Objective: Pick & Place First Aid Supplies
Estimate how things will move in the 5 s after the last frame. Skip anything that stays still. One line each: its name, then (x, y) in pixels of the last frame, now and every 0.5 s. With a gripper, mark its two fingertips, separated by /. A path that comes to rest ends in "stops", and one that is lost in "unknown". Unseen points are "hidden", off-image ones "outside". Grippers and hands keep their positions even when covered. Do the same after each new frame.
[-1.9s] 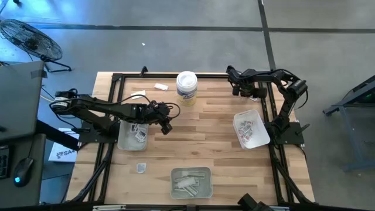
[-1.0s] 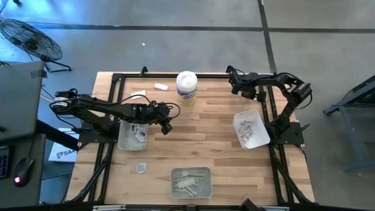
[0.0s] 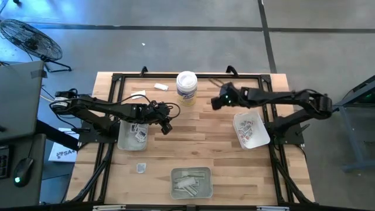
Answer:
small white wipe packet: hidden (198, 118) (196, 138) (196, 140) (196, 143) (195, 143) (194, 140) (193, 138) stops
robot's left gripper: (170, 114)/(172, 118) (170, 114)/(172, 118) (183, 116)/(184, 122) (190, 118)/(191, 124) (194, 131)/(193, 137) (195, 137)/(193, 143) (195, 139)/(193, 145) (195, 138)/(195, 139) (195, 138)/(195, 138) (195, 140)/(194, 141) (196, 135)/(195, 139)
robot's right gripper: (220, 98)/(220, 98) (201, 121)/(201, 121) (201, 140)/(201, 140) (199, 142)/(199, 142) (200, 145)/(200, 145) (199, 143)/(199, 143) (199, 143)/(199, 143) (196, 139)/(196, 139) stops

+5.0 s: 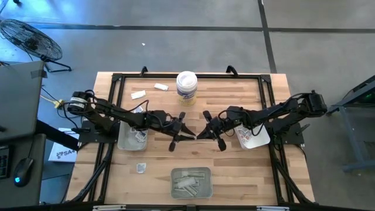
small white wipe packet: (191, 137) (192, 137) hidden hidden hidden hidden (139, 125) stops
robot's left gripper: (196, 135)/(195, 139) (195, 137)/(195, 137) (172, 129)/(172, 129) (138, 126)/(138, 126) (137, 126)/(137, 126) (131, 121)/(132, 123) (160, 142)/(160, 145) (154, 175)/(154, 178) (145, 169)/(146, 172) (144, 167)/(145, 170) (142, 166)/(143, 169)
robot's right gripper: (196, 139)/(196, 139) (196, 139)/(196, 138) (195, 134)/(194, 129) (195, 133)/(194, 127) (195, 131)/(194, 125) (195, 131)/(195, 126) (195, 129)/(195, 123) (195, 130)/(195, 124) (196, 142)/(196, 136) (198, 149)/(197, 142) (198, 148)/(197, 142)

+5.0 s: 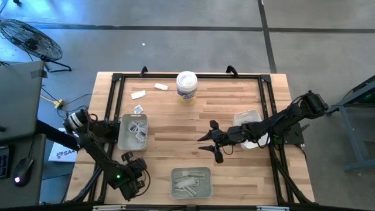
square white wipe packet: hidden hidden hidden hidden hidden hidden hidden hidden (148, 164) (146, 141) hidden
robot's left gripper: (142, 166)/(143, 169) (140, 168)/(141, 170) (148, 170)/(148, 173) (145, 171)/(146, 174) (144, 169)/(144, 169) (148, 169)/(148, 169) (143, 164)/(144, 164) (141, 162)/(143, 164) (144, 165)/(145, 165) (152, 150)/(152, 150) (140, 127)/(140, 127)

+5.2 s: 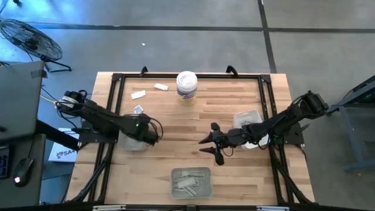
robot's left gripper: (141, 126)/(141, 126) (142, 131)/(144, 133) (154, 112)/(157, 114) (146, 92)/(148, 93) (145, 88)/(148, 89) (146, 88)/(148, 89) (142, 88)/(149, 88) (142, 90)/(146, 90) (144, 91)/(144, 91) (153, 92)/(153, 92) (168, 105)/(168, 105)
robot's right gripper: (199, 150)/(199, 144) (200, 150)/(199, 144) (205, 146)/(204, 140) (207, 137)/(206, 131) (207, 133)/(206, 127) (207, 131)/(206, 125) (207, 131)/(206, 125) (207, 131)/(207, 125) (207, 132)/(207, 126) (208, 135)/(207, 129) (207, 130)/(207, 124)

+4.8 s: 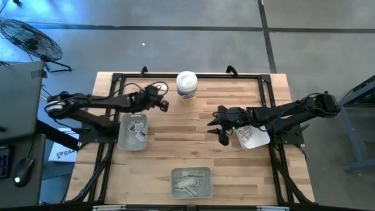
flat white gauze pack: hidden (168, 125) (171, 159) hidden hidden hidden (185, 179) stops
robot's left gripper: (162, 95)/(162, 95) (175, 127)/(175, 127) (174, 164)/(174, 164) (183, 190)/(183, 190) (192, 189)/(192, 189) (194, 181)/(193, 186) (185, 149)/(186, 155) (163, 107)/(166, 111) (163, 91)/(166, 94) (164, 87)/(167, 93) (165, 86)/(168, 89)
robot's right gripper: (207, 132)/(207, 126) (205, 125)/(206, 119) (207, 135)/(208, 130) (206, 155)/(207, 149) (197, 169)/(198, 163) (193, 171)/(193, 164) (196, 159)/(196, 152) (209, 144)/(211, 137) (210, 140)/(212, 134) (209, 133)/(211, 127) (208, 132)/(210, 127)

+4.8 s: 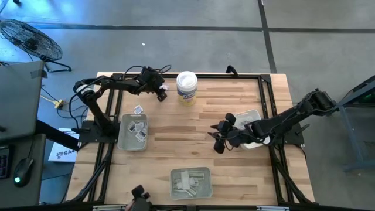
white gauze roll: (161, 87) (161, 87) hidden hidden hidden (178, 179) (182, 182) (179, 181) stops
robot's left gripper: (163, 85)/(166, 90) (166, 87)/(169, 90) (166, 87)/(167, 87) (170, 93)/(170, 93) (176, 136)/(176, 136) (179, 179)/(179, 179) (187, 186)/(187, 186) (183, 180)/(181, 184) (173, 167)/(173, 169) (169, 143)/(169, 144) (170, 129)/(170, 129)
robot's right gripper: (208, 133)/(210, 127) (208, 134)/(210, 128) (208, 136)/(210, 130) (209, 143)/(211, 137) (210, 139)/(212, 134) (207, 140)/(210, 135) (209, 151)/(211, 146) (210, 151)/(212, 146) (209, 149)/(211, 144) (204, 128)/(207, 123) (206, 112)/(210, 109)

